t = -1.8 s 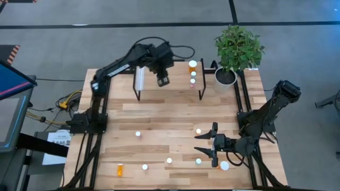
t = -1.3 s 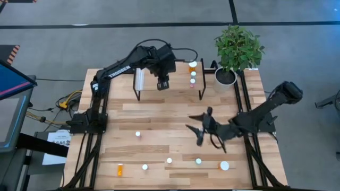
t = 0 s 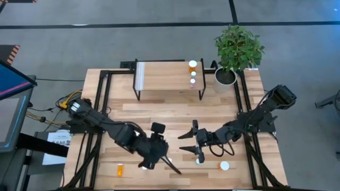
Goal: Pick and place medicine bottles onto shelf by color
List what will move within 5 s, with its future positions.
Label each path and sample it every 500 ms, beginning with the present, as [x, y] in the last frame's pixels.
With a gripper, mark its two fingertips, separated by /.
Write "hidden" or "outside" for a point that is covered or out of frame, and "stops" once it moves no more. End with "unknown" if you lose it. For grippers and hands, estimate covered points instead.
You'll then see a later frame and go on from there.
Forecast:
small green bottle with white cap: hidden [162, 143] [161, 145] [162, 145] [162, 145] [163, 145] [164, 142] [164, 136] stops
robot's left gripper: [166, 142]/[165, 148] [162, 139]/[161, 145] [161, 141]/[159, 146] [162, 141]/[161, 147] [162, 140]/[161, 147] [154, 132]/[152, 145] [148, 135]/[146, 148] [162, 134]/[160, 146] [165, 132]/[163, 144] [169, 129]/[168, 141] [170, 133]/[170, 143]
robot's right gripper: [179, 147]/[178, 138] [172, 148]/[171, 139] [162, 153]/[161, 144] [162, 150]/[161, 145] [162, 150]/[161, 145] [162, 151]/[162, 146] [164, 145]/[164, 140] [163, 140]/[164, 135] stops

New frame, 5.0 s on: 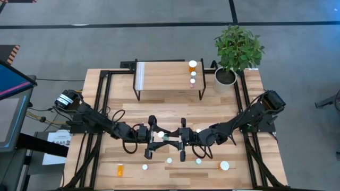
robot's left gripper: [170, 133]/[170, 143] [170, 135]/[169, 142] [170, 135]/[169, 141] [170, 135]/[169, 141] [170, 134]/[170, 140] [170, 133]/[170, 141] [167, 132]/[167, 143] [162, 132]/[160, 143] [163, 130]/[161, 141] [165, 128]/[164, 139] [165, 127]/[165, 137]

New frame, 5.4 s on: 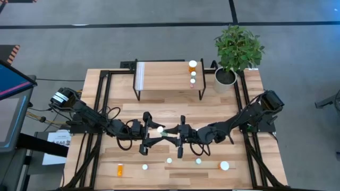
small green bottle with white cap: [162, 132] [162, 132] [162, 132] [162, 132] [163, 132] [162, 133] [161, 134] [163, 136] [165, 138] [166, 138] [168, 138]
robot's left gripper: [165, 127]/[165, 137] [166, 127]/[165, 138] [165, 130]/[165, 135] [166, 131]/[165, 135] [166, 130]/[166, 134] [164, 130]/[164, 133] [164, 134]/[164, 137] [165, 136]/[165, 140] [171, 139]/[170, 143] stops
robot's right gripper: [162, 137]/[163, 132] [162, 137]/[163, 132] [162, 137]/[163, 132] [162, 138]/[163, 132] [164, 142]/[165, 133] [169, 140]/[170, 131] [168, 139]/[170, 130] [166, 141]/[168, 131] [167, 141]/[168, 131] [167, 143]/[168, 133] [167, 141]/[168, 134]

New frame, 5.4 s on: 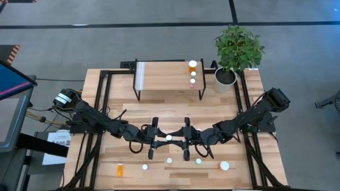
small green bottle with white cap: [169, 138] [169, 136] [168, 133] [169, 107] [175, 76] [177, 72] [182, 67] [183, 64] [180, 66] [178, 67] [178, 67]
robot's left gripper: [172, 139]/[172, 142] [172, 138]/[172, 143] [168, 131]/[168, 141] [154, 123]/[155, 133] [153, 123]/[154, 133] [154, 118]/[156, 128] [156, 111]/[158, 119] stops
robot's right gripper: [167, 140]/[168, 135] [167, 140]/[168, 135] [166, 135]/[167, 130] [168, 109]/[170, 104] [172, 76]/[175, 73] [176, 71]/[179, 68] [179, 67]/[183, 64] [181, 64]/[184, 62] [179, 64]/[183, 62] [174, 65]/[178, 63] [176, 66]/[179, 64]

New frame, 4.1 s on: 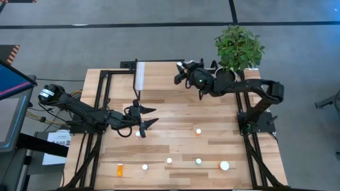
robot's left gripper: [156, 110]/[159, 118] [157, 111]/[159, 119] [157, 111]/[159, 119] [157, 111]/[159, 119] [157, 111]/[159, 119] [157, 111]/[159, 120] [157, 111]/[159, 120] [156, 114]/[158, 123] [156, 120]/[157, 129] stops
robot's right gripper: [177, 65]/[181, 63] [174, 65]/[178, 63] [176, 66]/[179, 64] [176, 67]/[180, 65] [175, 68]/[180, 65] [175, 68]/[180, 65] [177, 65]/[183, 62] [180, 85]/[184, 80] [187, 133]/[188, 126] [200, 136]/[202, 130] [201, 132]/[204, 126]

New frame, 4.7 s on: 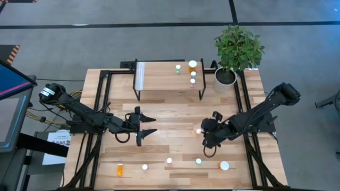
robot's right gripper: [201, 132]/[204, 126] [200, 133]/[203, 127] [196, 133]/[199, 126] [197, 133]/[200, 126] [197, 135]/[200, 128] [197, 136]/[200, 128] [197, 135]/[200, 128] [197, 134]/[200, 127] [197, 133]/[200, 127] [198, 133]/[199, 129] [192, 131]/[193, 127]

